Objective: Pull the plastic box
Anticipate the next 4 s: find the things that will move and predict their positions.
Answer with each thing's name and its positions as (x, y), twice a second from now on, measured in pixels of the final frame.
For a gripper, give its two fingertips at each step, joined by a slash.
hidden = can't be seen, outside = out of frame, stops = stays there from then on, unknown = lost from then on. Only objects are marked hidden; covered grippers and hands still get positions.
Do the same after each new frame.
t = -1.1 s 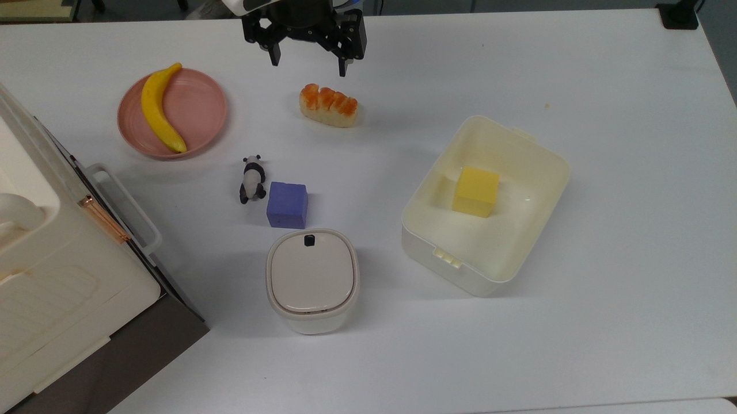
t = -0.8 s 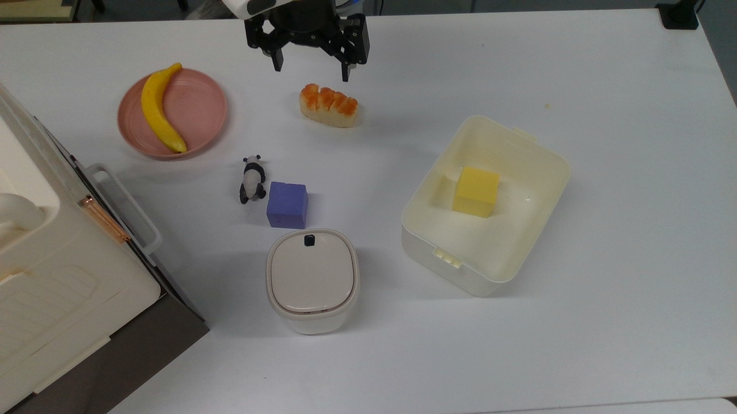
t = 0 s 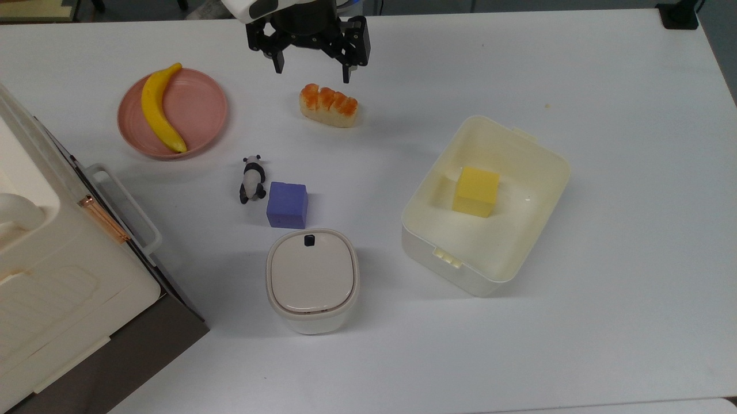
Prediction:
translucent plastic box: (486, 206) (486, 206) (486, 206) (486, 206) (486, 206) (486, 206) (465, 199) (439, 196) (435, 197)
yellow cube: (476, 191) (476, 191) (476, 191) (476, 191) (476, 191) (476, 191) (457, 183) (432, 178) (431, 178)
gripper: (283, 69)/(344, 78) (284, 73)/(344, 80) (322, 99)/(383, 89) (393, 156)/(441, 125) (450, 193)/(485, 158) (441, 206)/(468, 169) (405, 196)/(428, 155) (379, 187)/(406, 147) (386, 136)/(440, 116)

